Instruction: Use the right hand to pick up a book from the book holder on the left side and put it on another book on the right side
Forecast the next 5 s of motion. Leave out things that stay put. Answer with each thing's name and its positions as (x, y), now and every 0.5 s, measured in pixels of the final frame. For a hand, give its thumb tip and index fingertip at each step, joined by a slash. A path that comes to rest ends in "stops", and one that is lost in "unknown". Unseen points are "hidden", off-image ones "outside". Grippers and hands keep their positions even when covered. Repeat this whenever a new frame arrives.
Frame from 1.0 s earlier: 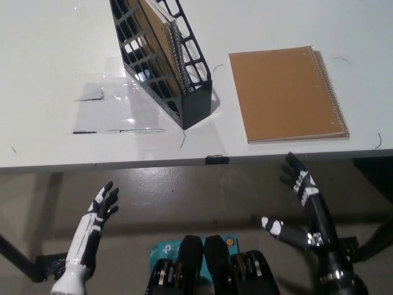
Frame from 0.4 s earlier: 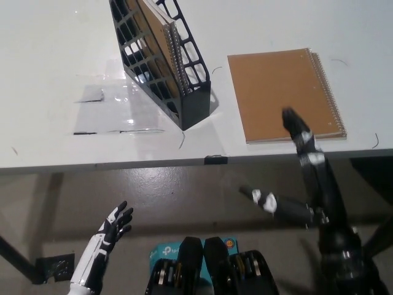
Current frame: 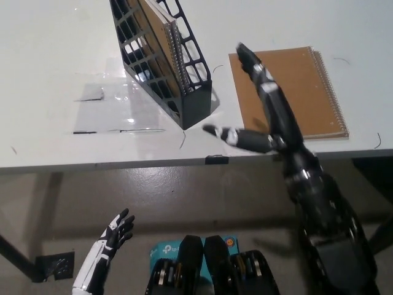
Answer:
brown spiral notebook: (158, 42) (158, 42) (158, 42) (159, 41) (160, 40) (160, 38) (163, 34) (170, 24) (194, 8) (250, 0) (299, 8)
left hand: (118, 230)/(128, 209) (122, 234)/(132, 213) (125, 234)/(135, 213) (130, 230)/(138, 210) (132, 227)/(140, 206) (133, 220)/(140, 198) (134, 215)/(142, 193) (136, 218)/(143, 196) (135, 217)/(144, 197) (134, 216)/(143, 196) (131, 216)/(140, 196)
right hand: (203, 127)/(240, 44) (168, 80)/(196, 0) (149, 62)/(179, 0) (148, 68)/(166, 0) (150, 62)/(169, 1) (161, 43)/(180, 7) (168, 33)/(188, 12) (188, 2)/(209, 0) (210, 0)/(227, 0) outside outside

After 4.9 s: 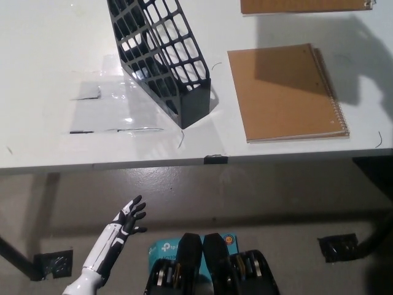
brown spiral notebook: (304, 0) (279, 42) (275, 67) (282, 67) (278, 74) (265, 83) stops
left hand: (131, 216)/(141, 196) (131, 216)/(140, 196) (129, 216)/(139, 196) (129, 219)/(138, 198) (129, 219)/(138, 198) (129, 218)/(138, 197) (129, 210)/(138, 190) (132, 196)/(141, 176) (135, 181)/(143, 163) (133, 188)/(140, 169) (128, 217)/(136, 197)
right hand: outside (298, 0)/(313, 0) (295, 7)/(303, 12) (307, 7)/(315, 9) (314, 8)/(326, 2) (329, 6)/(342, 0) (342, 13)/(359, 7) (317, 79)/(341, 42) (290, 136)/(319, 79) (272, 188)/(301, 129) (274, 226)/(297, 176)

